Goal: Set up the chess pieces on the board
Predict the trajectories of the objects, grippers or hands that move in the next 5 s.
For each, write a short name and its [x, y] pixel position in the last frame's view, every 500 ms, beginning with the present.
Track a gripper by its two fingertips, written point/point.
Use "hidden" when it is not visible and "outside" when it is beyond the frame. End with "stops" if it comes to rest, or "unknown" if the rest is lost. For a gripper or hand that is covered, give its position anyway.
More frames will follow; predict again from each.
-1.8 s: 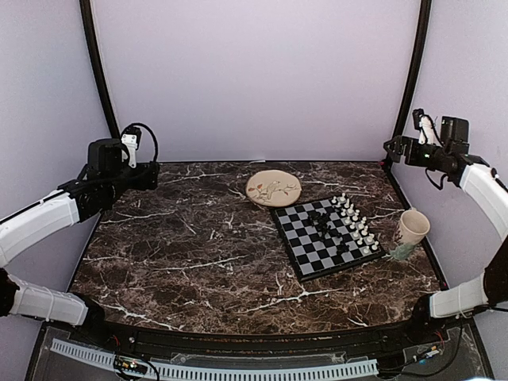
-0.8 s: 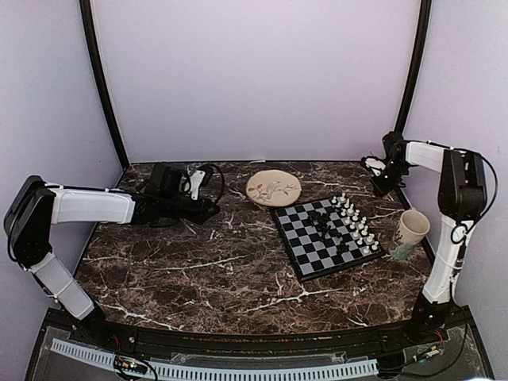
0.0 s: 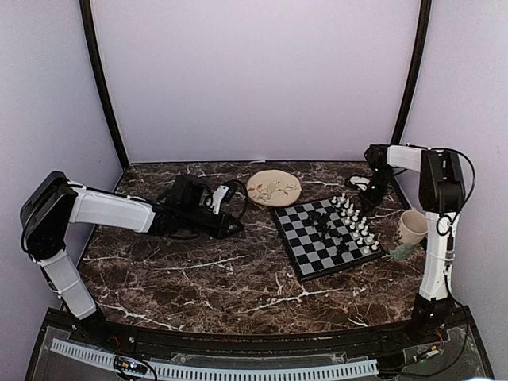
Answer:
black and grey chessboard: [325, 235] [325, 235] [317, 237] [306, 241] [295, 245] [288, 247] [274, 253] [262, 261] stops
black chess piece: [318, 228] [318, 228] [311, 230] [301, 234] [289, 238] [282, 240] [268, 246] [255, 253] stops
black chess piece: [322, 239] [322, 239] [315, 241] [304, 245] [292, 249] [284, 252] [269, 257] [254, 265] stops
black chess piece: [310, 221] [310, 221] [303, 223] [292, 226] [278, 230] [268, 235] [255, 239] [243, 245] stops
left gripper: [242, 230]/[244, 227] [241, 233]/[242, 230] [239, 235]/[241, 232] [238, 237]/[239, 233] [240, 228]/[241, 225] [242, 213]/[243, 210] [240, 218]/[242, 216] [244, 221]/[246, 218] [237, 213]/[240, 210] [224, 178]/[231, 169] [213, 184]/[221, 172]
right gripper: [363, 210]/[365, 212] [361, 213]/[364, 215] [356, 217]/[359, 219] [348, 222]/[351, 224] [339, 227]/[341, 229] [332, 229]/[334, 231] [321, 239]/[324, 240] [312, 251]/[315, 253] [314, 257]/[316, 258] [333, 220]/[338, 223] [340, 210]/[347, 217]

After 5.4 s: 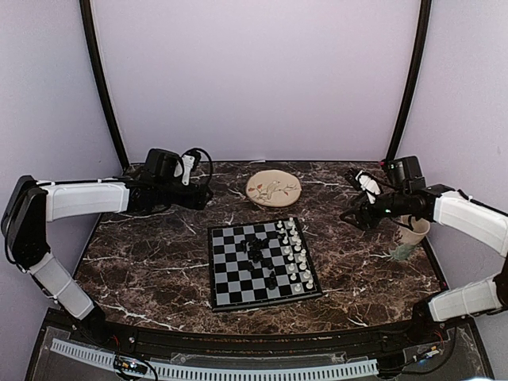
black chess piece: [252, 254] [252, 254] [252, 254] [252, 254] [252, 254] [252, 254] [252, 254] [252, 254] [252, 254] [241, 254] [227, 255]
left gripper: [206, 204]/[213, 194] [224, 223]/[231, 216] [236, 243]/[243, 236] [244, 251]/[251, 245] [249, 255]/[256, 248] [248, 255]/[255, 249] [248, 255]/[254, 250] [249, 255]/[254, 251] [249, 255]/[254, 251] [239, 255]/[243, 251] [224, 256]/[228, 251]
right gripper: [340, 216]/[350, 225] [337, 225]/[347, 232] [336, 228]/[345, 234] [337, 228]/[345, 234] [337, 229]/[345, 234] [337, 229]/[345, 235] [337, 230]/[345, 235] [337, 231]/[345, 236] [337, 232]/[345, 236] [337, 234]/[345, 238] [337, 236]/[345, 241]

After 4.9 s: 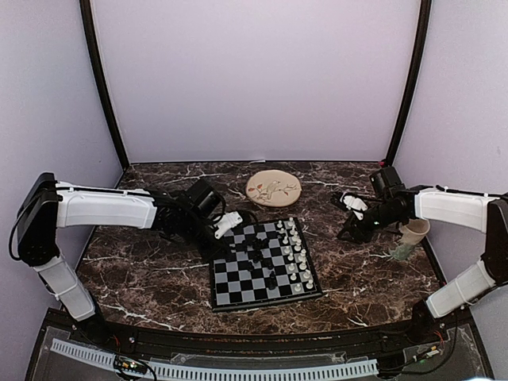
black chess piece: [229, 254] [216, 256] stops
left gripper: [227, 256]/[231, 251] [214, 258]/[218, 253] [214, 257]/[219, 253] [216, 258]/[221, 253] [216, 259]/[221, 254] [216, 259]/[221, 254] [215, 259]/[224, 251] [222, 225]/[233, 214] [233, 203]/[244, 192] [249, 245]/[258, 237] [243, 264]/[252, 257]

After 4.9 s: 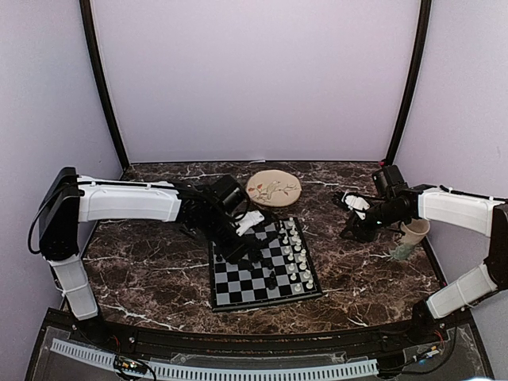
black chess piece: [251, 267] [251, 267] [251, 267] [246, 260] [237, 254] [227, 250] [218, 246] stops
left gripper: [242, 261]/[251, 254] [247, 271]/[255, 264] [248, 268]/[254, 264] [243, 261]/[248, 256] [234, 256]/[239, 251] [224, 251]/[229, 247] [216, 247]/[221, 243] [215, 248]/[220, 244] [216, 250]/[220, 246] stops

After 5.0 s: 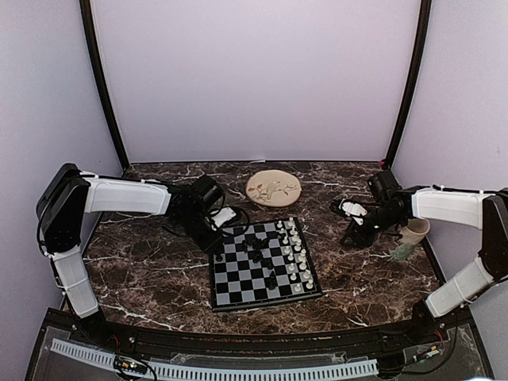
black chess piece: [245, 246] [245, 246] [245, 246] [245, 246] [245, 246] [245, 247] [240, 252] [239, 262] [239, 276] [240, 278] [236, 267]
left gripper: [215, 252]/[222, 247] [225, 247]/[232, 241] [234, 242]/[243, 236] [242, 239]/[251, 232] [241, 245]/[249, 240] [242, 248]/[247, 244] [238, 252]/[243, 248] [236, 258]/[242, 254] [235, 265]/[242, 260] [230, 265]/[237, 260] [210, 246]/[217, 239]
right gripper: [340, 240]/[348, 244] [340, 240]/[348, 244] [340, 240]/[348, 244] [341, 240]/[348, 244] [341, 240]/[348, 244] [341, 240]/[348, 244] [341, 240]/[348, 244] [334, 233]/[341, 237] [321, 220]/[330, 226] [309, 220]/[318, 227] [284, 239]/[293, 245]

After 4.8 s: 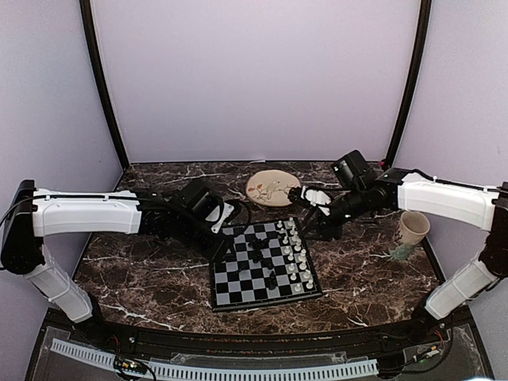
black chess piece: [242, 268] [227, 264] [221, 267] [220, 273] [220, 275] [220, 275] [220, 275] [221, 270] [225, 251] [229, 232] [233, 217]
left gripper: [223, 261]/[230, 255] [189, 224]/[197, 216] [180, 222]/[188, 214] [180, 234]/[188, 227] [193, 262]/[201, 255] [207, 277]/[214, 271] [216, 279]/[221, 273] [218, 273]/[222, 269] [221, 255]/[225, 251] [225, 237]/[228, 232] [228, 222]/[231, 218]
right gripper: [302, 232]/[310, 239] [257, 250]/[266, 255] [240, 264]/[249, 269] [233, 277]/[243, 282] [251, 268]/[260, 272] [295, 255]/[300, 264] [295, 253]/[300, 263] [293, 246]/[298, 255] [283, 220]/[289, 229] [274, 195]/[280, 202] [260, 183]/[265, 190]

